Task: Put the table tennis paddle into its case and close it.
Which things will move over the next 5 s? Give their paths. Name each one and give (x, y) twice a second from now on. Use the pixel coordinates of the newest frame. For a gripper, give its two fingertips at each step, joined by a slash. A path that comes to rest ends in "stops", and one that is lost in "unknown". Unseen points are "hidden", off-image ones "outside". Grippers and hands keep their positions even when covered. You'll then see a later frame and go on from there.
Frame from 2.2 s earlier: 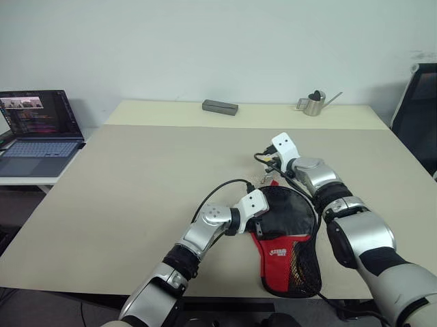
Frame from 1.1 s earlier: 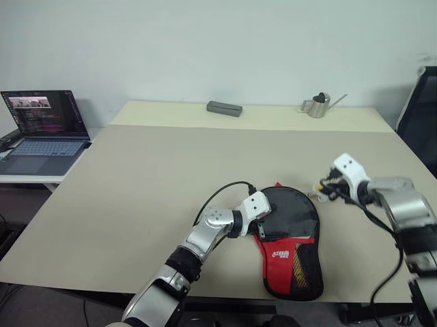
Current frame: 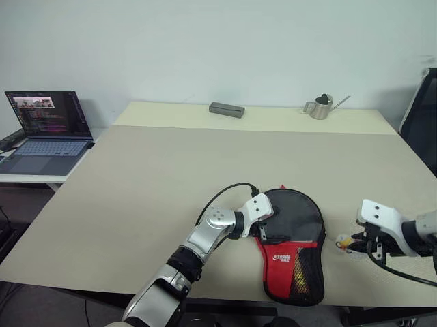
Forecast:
red and black paddle case: (292, 244) (295, 248) (299, 250) (302, 253) (305, 257) (306, 258) (305, 256) (297, 251) (290, 246) (281, 242) (271, 238)
white plush keychain: (350, 245) (353, 258) (355, 266) (358, 276) (358, 286) (351, 290) (347, 290) (341, 283) (335, 278) (329, 273) (325, 270)
left gripper: (280, 211)/(291, 238) (284, 213)/(294, 242) (289, 215)/(298, 245) (293, 216)/(301, 247) (297, 219)/(304, 251) (298, 220)/(306, 252) (296, 219)/(305, 249) (277, 207)/(286, 235) (254, 194)/(263, 218) (244, 189)/(253, 212) (243, 191)/(252, 215)
right gripper: (350, 236)/(346, 247) (353, 248)/(350, 260) (354, 257)/(352, 269) (356, 266)/(354, 279) (356, 277)/(355, 290) (349, 278)/(349, 293) (349, 262)/(351, 289) (327, 224)/(326, 240) (305, 207)/(304, 214) (290, 193)/(289, 197) (273, 186)/(273, 191)

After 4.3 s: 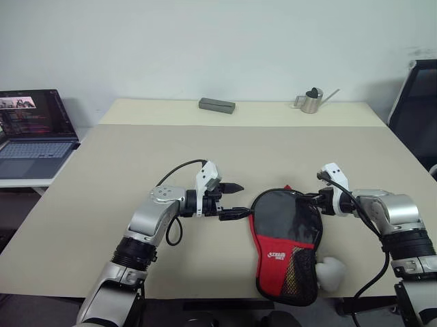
red and black paddle case: (285, 244) (275, 240) (264, 236) (266, 233) (267, 230) (270, 229) (272, 228) (274, 229) stops
white plush keychain: (330, 274) (326, 271) (322, 268) (322, 268) (322, 267) (323, 269) (325, 269) (326, 270) (327, 269) (331, 270) (341, 281)
left gripper: (244, 188)/(254, 211) (243, 190)/(253, 214) (242, 192)/(251, 216) (244, 193)/(253, 218) (245, 195)/(254, 220) (251, 199)/(260, 224) (265, 200)/(274, 228) (279, 209)/(282, 238) (281, 209)/(283, 239) stops
right gripper: (296, 196)/(295, 199) (280, 189)/(279, 193) (263, 182)/(263, 187) (273, 177)/(268, 184) (285, 171)/(274, 179) (306, 181)/(293, 196) (324, 227)/(320, 255) (326, 241)/(321, 271) (324, 253)/(319, 280) (329, 258)/(324, 274) (338, 270)/(333, 283)

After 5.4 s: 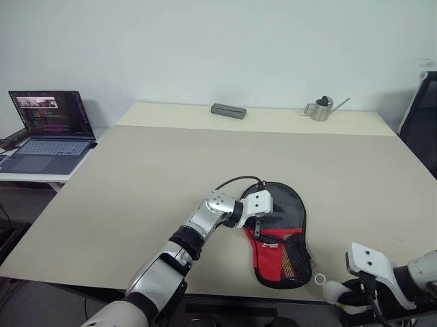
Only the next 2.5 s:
white plush keychain: (343, 297) (338, 310) (333, 322) (305, 326) (304, 324) (298, 318)
left gripper: (284, 212)/(285, 241) (286, 212)/(287, 242) (288, 213)/(289, 242) (288, 213)/(290, 242) (282, 215)/(285, 244) (244, 178)/(255, 205)
right gripper: (340, 284)/(337, 300) (335, 299)/(333, 312) (330, 314)/(329, 325) (326, 317)/(328, 326) (308, 208)/(306, 227) (302, 183)/(296, 196)

